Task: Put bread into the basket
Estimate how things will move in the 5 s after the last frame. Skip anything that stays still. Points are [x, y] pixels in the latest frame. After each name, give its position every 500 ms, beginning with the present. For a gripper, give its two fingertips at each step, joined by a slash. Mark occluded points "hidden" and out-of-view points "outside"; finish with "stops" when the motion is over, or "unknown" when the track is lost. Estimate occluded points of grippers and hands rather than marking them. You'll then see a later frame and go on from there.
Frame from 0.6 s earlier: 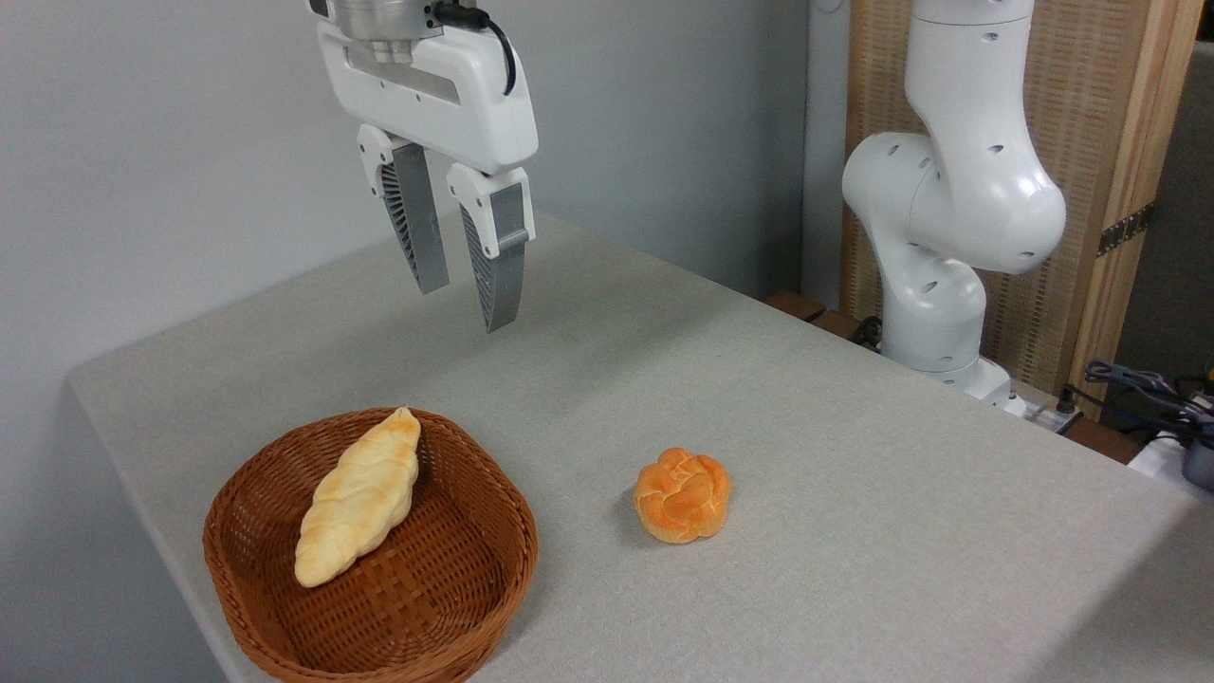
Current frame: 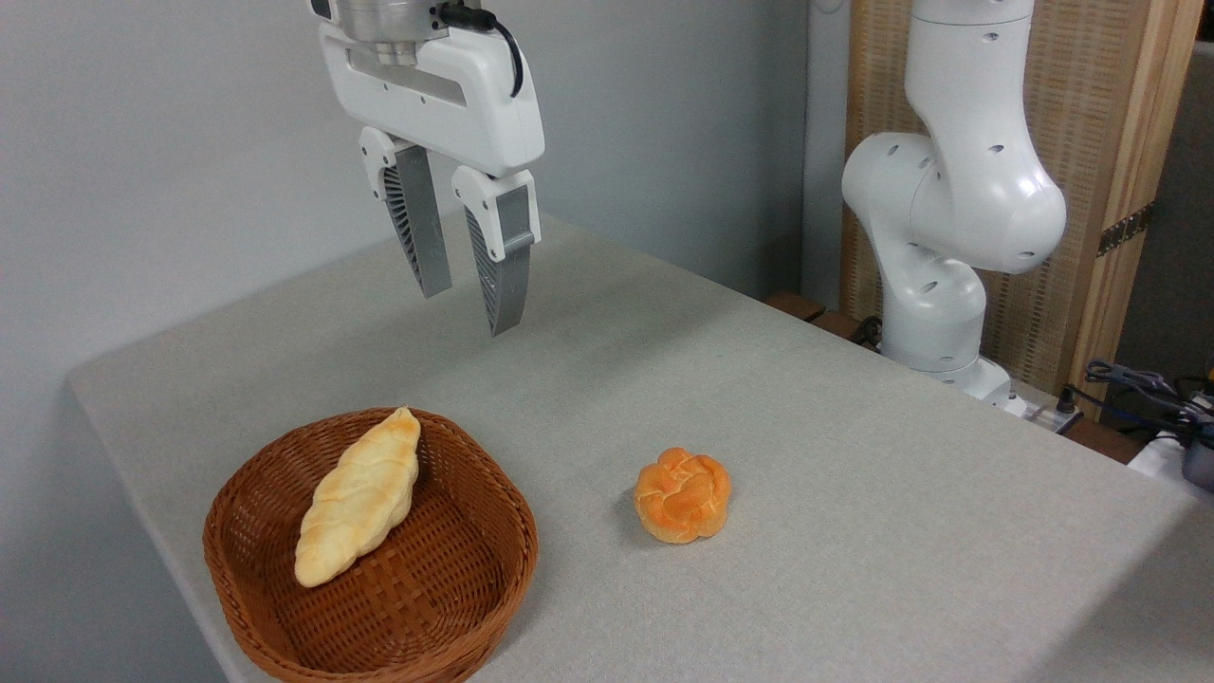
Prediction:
round orange bread roll: [683, 495] [683, 495] [683, 495] [683, 495] [683, 495] [680, 491] [629, 493] [514, 512] [398, 531] [396, 556] [398, 563]
robot gripper: [436, 294]/[505, 332] [504, 345]/[562, 388] [572, 397]/[620, 445] [639, 448]/[677, 501] [662, 475]/[695, 520] [669, 487]/[695, 519] [619, 489]/[643, 514] [496, 497]/[534, 537] [374, 505]/[425, 560] [366, 507]/[427, 563] [393, 383]/[459, 436]

